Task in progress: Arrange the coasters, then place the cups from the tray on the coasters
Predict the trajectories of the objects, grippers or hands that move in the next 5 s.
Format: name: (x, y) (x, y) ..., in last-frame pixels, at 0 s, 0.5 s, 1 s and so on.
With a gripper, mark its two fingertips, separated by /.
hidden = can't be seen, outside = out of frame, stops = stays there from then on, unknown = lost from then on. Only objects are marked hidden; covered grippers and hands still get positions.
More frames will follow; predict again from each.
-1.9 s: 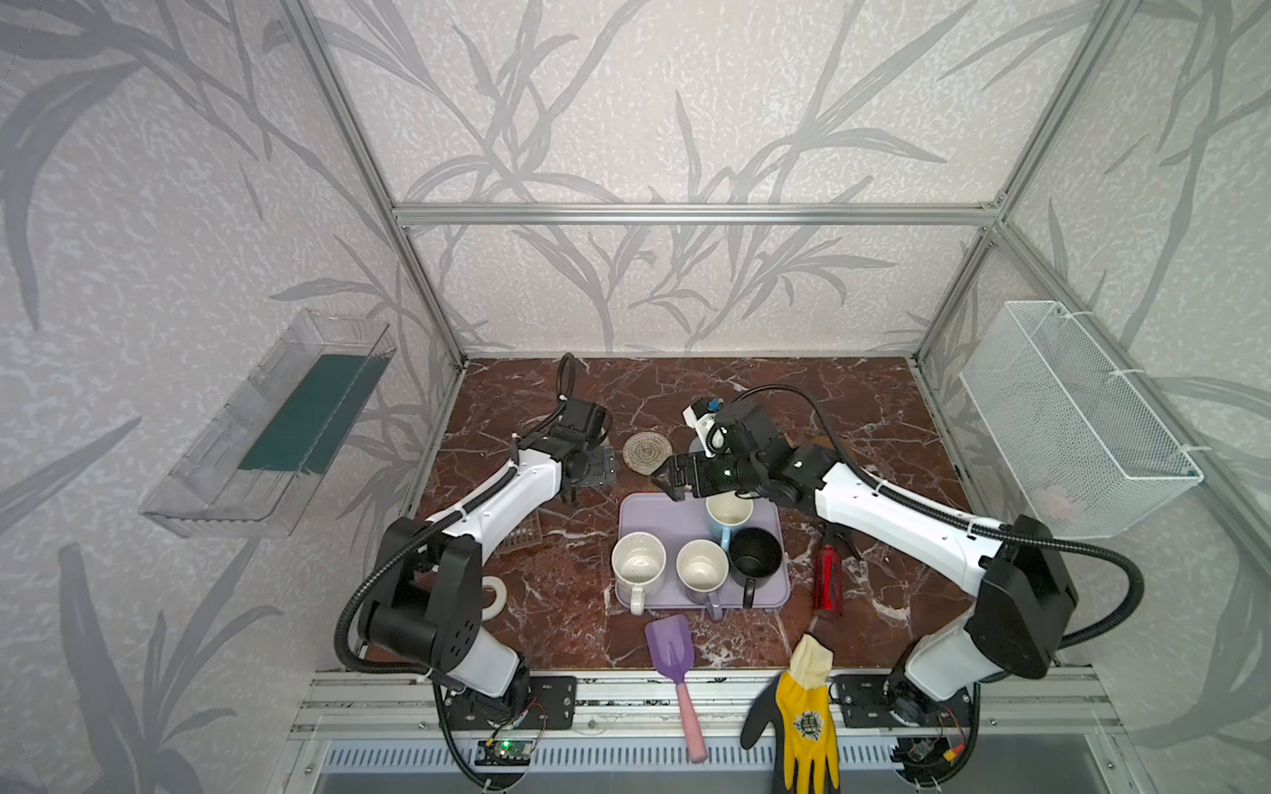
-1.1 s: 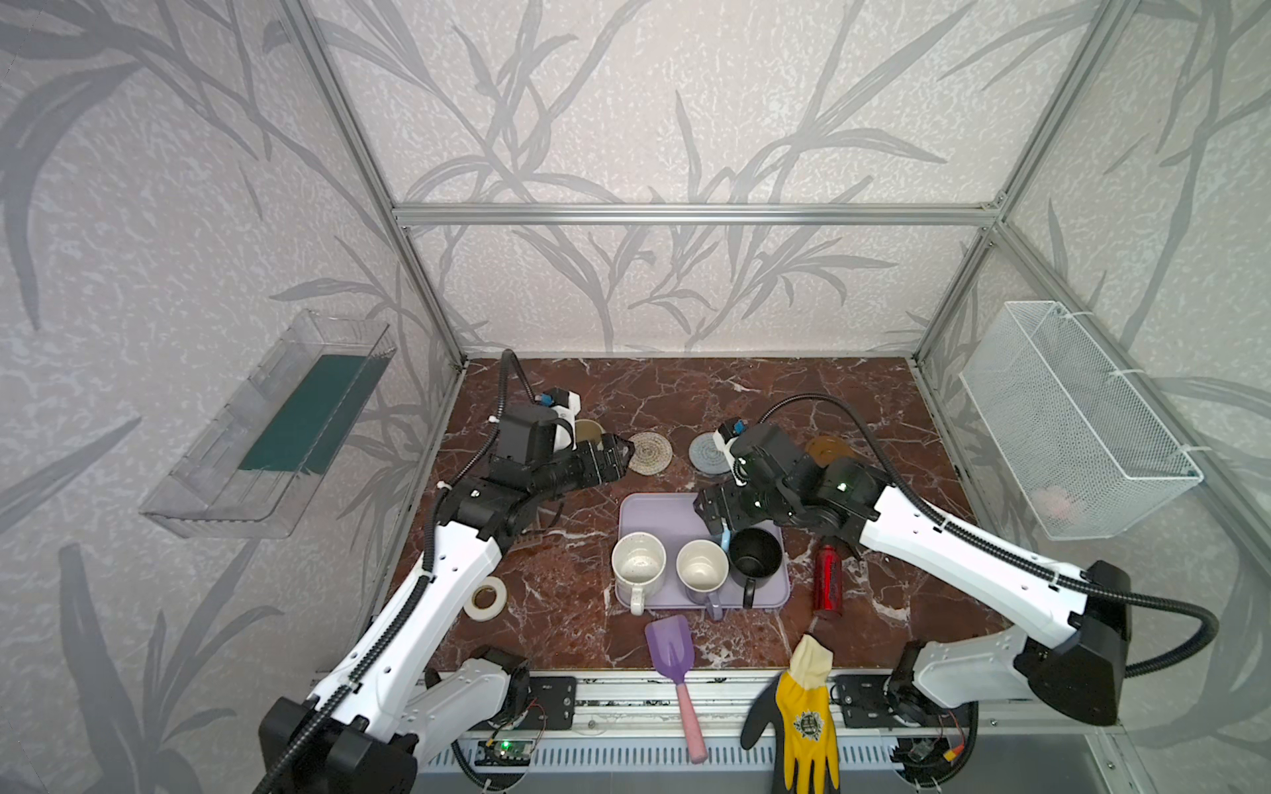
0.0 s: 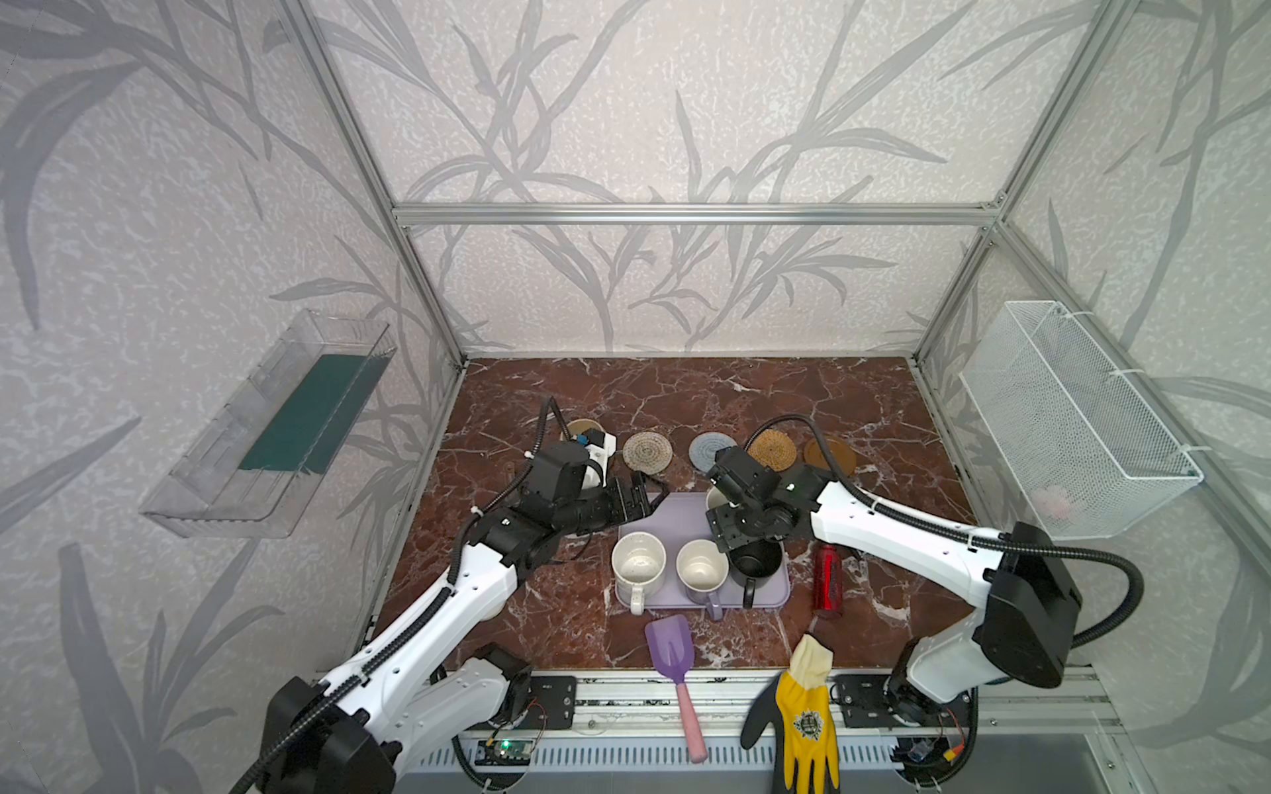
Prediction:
light blue mug: (725, 506) (718, 505) (712, 503) (706, 501) (701, 498) (701, 496) (703, 486) (697, 459) (674, 442) (653, 438) (644, 438)
robot's left gripper: (633, 502)/(668, 490) (632, 502)/(667, 490) (631, 502)/(667, 489) (633, 499)/(668, 486) (633, 499)/(668, 486) (633, 499)/(668, 486) (634, 494)/(668, 480) (623, 483)/(658, 464) (600, 467)/(633, 441) (573, 462)/(604, 432) (576, 466)/(606, 436)
robot's right gripper: (715, 530)/(754, 517) (714, 527)/(748, 516) (709, 528)/(738, 517) (705, 527)/(727, 519) (705, 525)/(719, 520) (707, 521)/(714, 519) (708, 514)/(715, 512) (702, 484)/(710, 483) (675, 460)/(683, 459) (648, 441)/(655, 440) (644, 449)/(651, 448)

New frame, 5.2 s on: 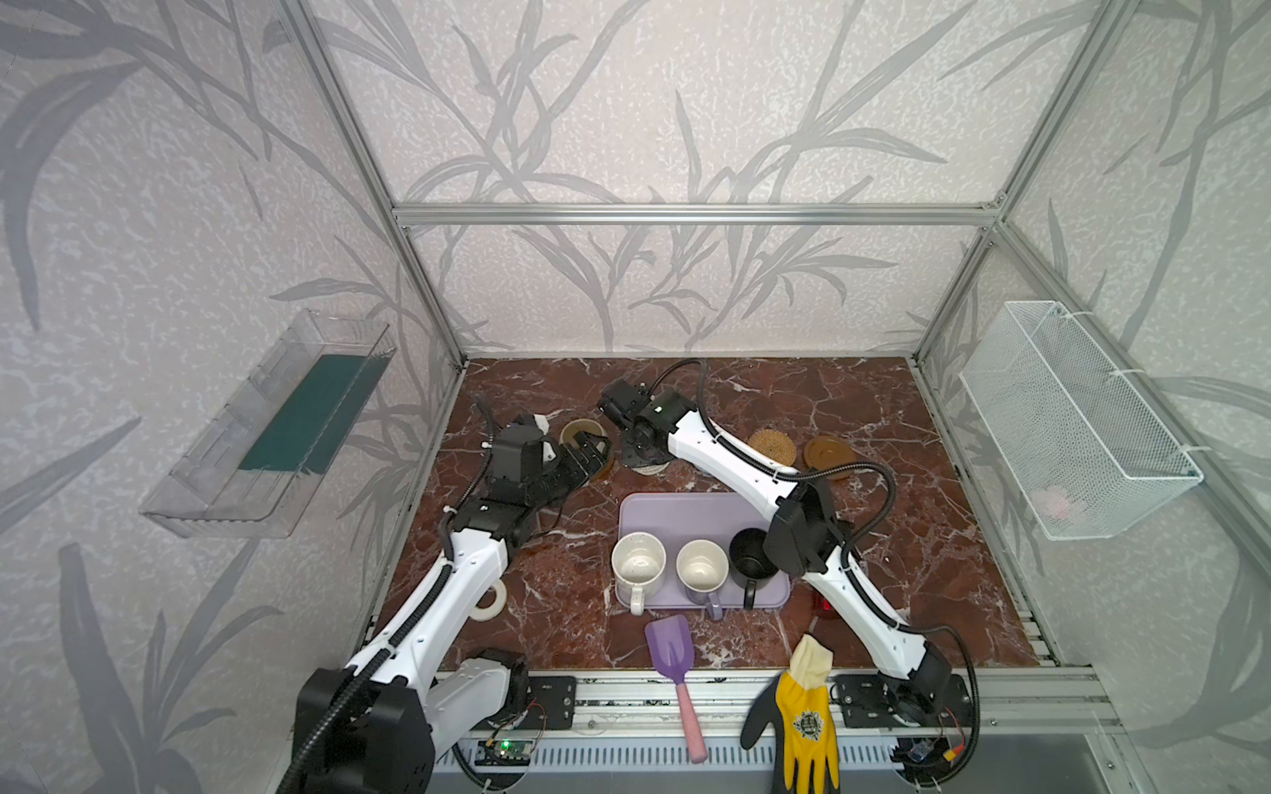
robot's left gripper: (578, 470)/(608, 441) (581, 471)/(610, 442) (581, 471)/(610, 442) (584, 482)/(621, 458) (592, 531)/(640, 520) (598, 578)/(654, 581) (603, 590)/(660, 599) (599, 593)/(648, 600) (613, 596)/(646, 600) (629, 598)/(639, 599) (629, 597)/(638, 599)
robot's right gripper: (644, 453)/(651, 452) (639, 455)/(651, 454) (637, 456)/(654, 455) (636, 448)/(682, 441) (702, 483)/(753, 468) (729, 528)/(774, 510) (732, 530)/(776, 512) (719, 536)/(762, 517) stops

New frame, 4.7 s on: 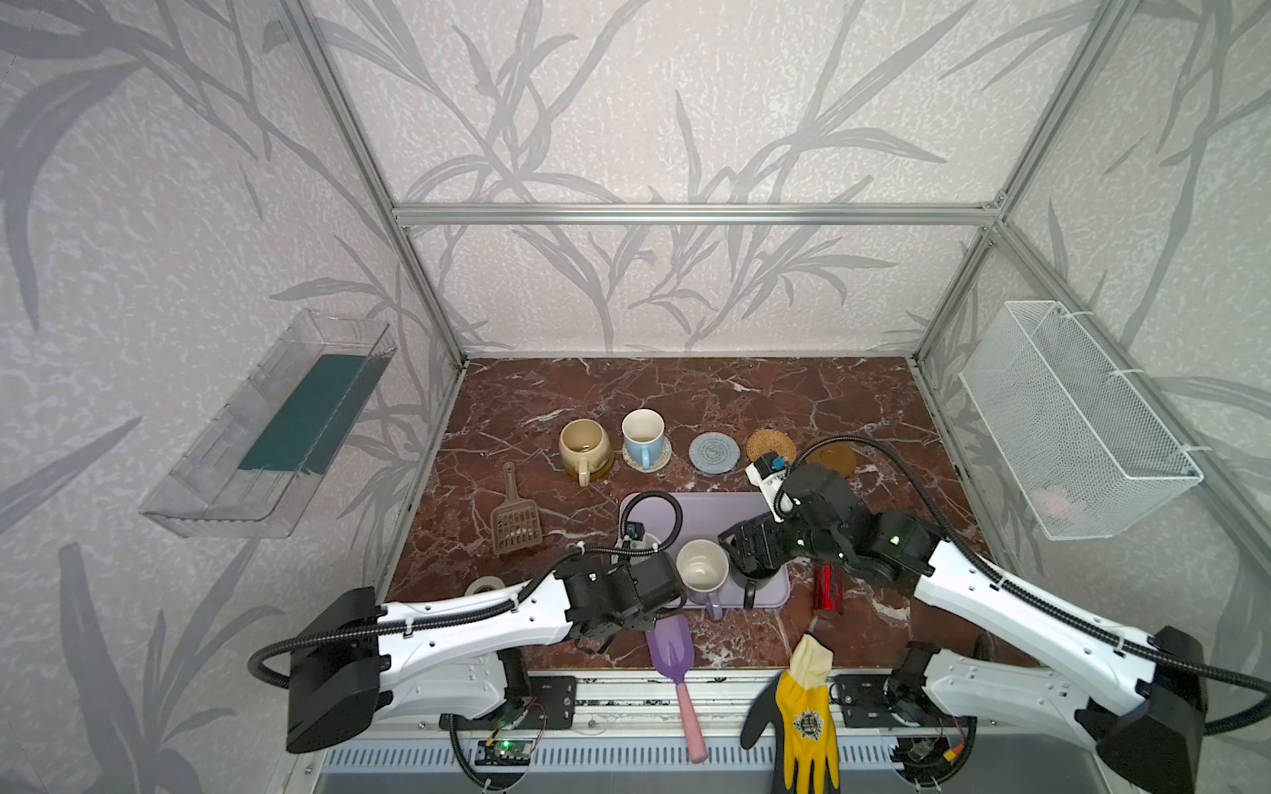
white mug: (638, 566) (638, 566) (639, 555) (653, 517) (661, 494) hidden hidden hidden hidden hidden hidden
robot's left gripper: (629, 597)/(638, 599) (629, 597)/(638, 598) (623, 594)/(633, 596) (634, 561)/(644, 563) (659, 509)/(669, 512) (698, 472)/(707, 475) (704, 459)/(712, 461) (707, 453)/(715, 455) (709, 459)/(717, 460) (711, 460)/(719, 462) (702, 464)/(725, 467)
robot's right gripper: (720, 541)/(762, 522) (712, 545)/(751, 524) (704, 544)/(741, 522) (701, 541)/(738, 520) (721, 507)/(760, 497) (756, 478)/(793, 479) (764, 484)/(801, 486) (761, 483)/(798, 485) (761, 489)/(798, 490) stops

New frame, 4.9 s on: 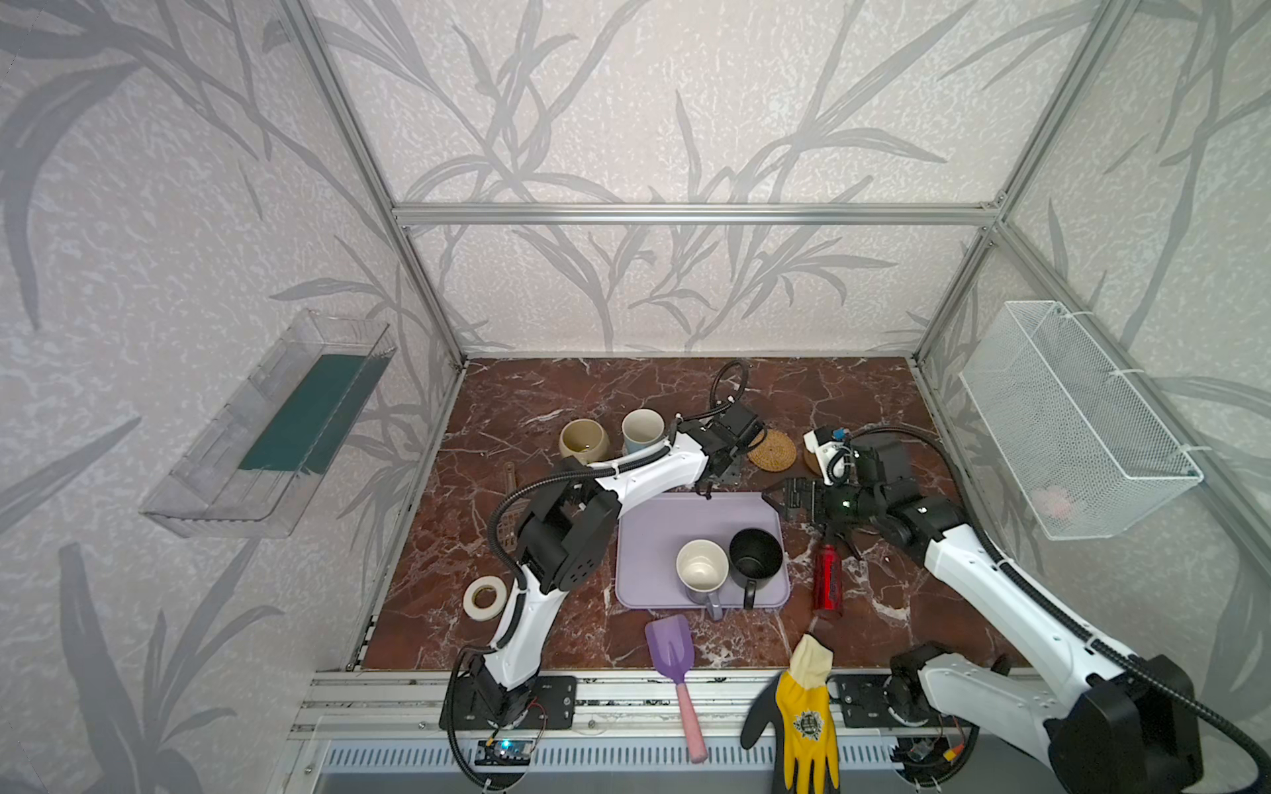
lavender mug with cream interior: (701, 570) (701, 570) (701, 570) (701, 570) (701, 570) (699, 570) (691, 567) (683, 564) (680, 555) (676, 546) (684, 523)
robot's left gripper: (702, 464)/(725, 466) (687, 451)/(735, 452) (656, 487)/(706, 488) (635, 520)/(683, 518) (632, 537)/(679, 532) (626, 554)/(672, 545) (623, 553)/(669, 543) (619, 552)/(664, 540) (618, 552)/(661, 538) (616, 548)/(658, 533) (614, 527)/(654, 511)
robot's right gripper: (763, 494)/(800, 494) (766, 510)/(805, 505) (741, 570)/(779, 546) (713, 605)/(745, 579) (702, 607)/(725, 592) (701, 606)/(717, 596) (695, 604)/(710, 596) (694, 596)/(702, 591) (693, 592)/(701, 587) (689, 582)/(697, 577) (692, 558)/(700, 553)

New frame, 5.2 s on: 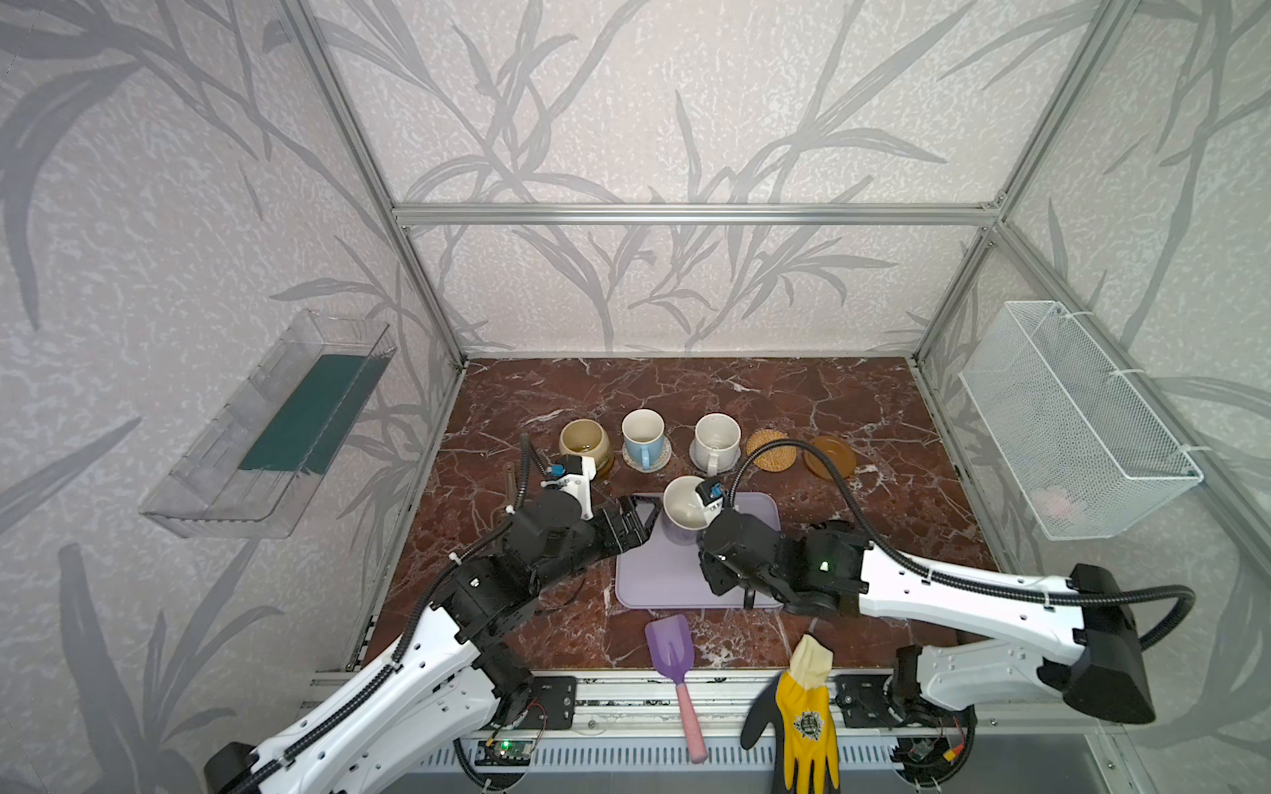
lavender mug with cream interior: (689, 510) (736, 470) (765, 451) (781, 446) (783, 437) stops
robot's left gripper: (621, 517)/(660, 503) (646, 496)/(685, 482) (677, 481)/(719, 468) (703, 478)/(747, 466) (719, 472)/(762, 461) (720, 462)/(763, 452) (719, 459)/(763, 449) (719, 459)/(762, 449) (717, 460)/(760, 449) (695, 474)/(739, 465) (677, 499)/(720, 494)
robot's right gripper: (700, 543)/(708, 538) (744, 499)/(752, 496) (770, 482)/(779, 480) (785, 477)/(794, 476) (784, 463)/(792, 463) (776, 447)/(784, 447) (775, 454)/(782, 454) (774, 460)/(781, 460) (765, 463)/(787, 464) (765, 452)/(813, 455) (789, 485)/(839, 485)

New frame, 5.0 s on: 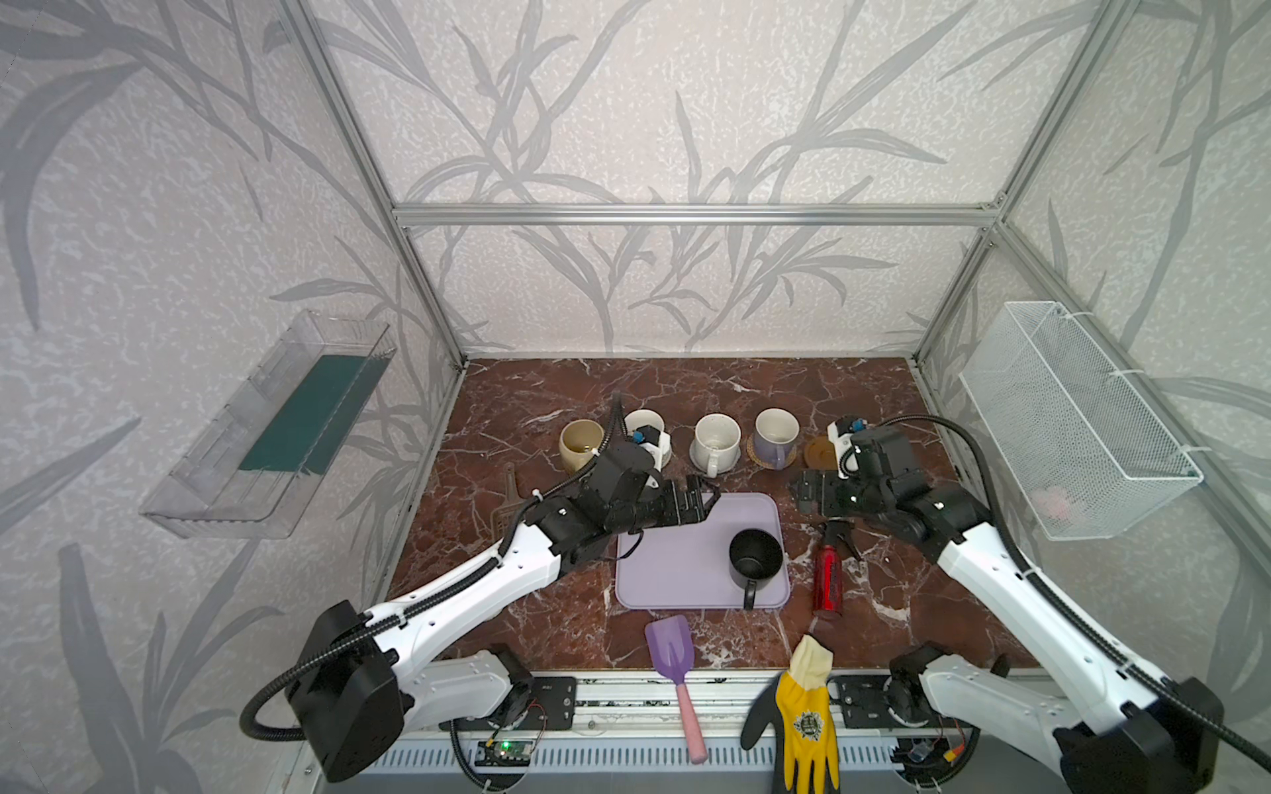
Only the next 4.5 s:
black mug: (755, 558) (755, 558) (755, 558) (752, 553) (751, 552) (753, 547) (762, 536) (768, 526) (787, 510) (819, 488)
robot's left gripper: (677, 499)/(720, 494) (661, 532)/(704, 525) (658, 542)/(699, 533) (656, 548)/(697, 538) (658, 544)/(698, 534) (660, 543)/(700, 533) (676, 526)/(713, 516) (683, 510)/(720, 501) (691, 496)/(731, 488) (718, 481)/(763, 477)
robot's right gripper: (789, 485)/(839, 485) (756, 578)/(805, 561) (732, 600)/(779, 584) (745, 594)/(772, 586) (754, 590)/(767, 585) (759, 587)/(767, 584) (766, 576)/(775, 573) (773, 563)/(782, 560) (790, 544)/(799, 541) (823, 525)/(833, 524)

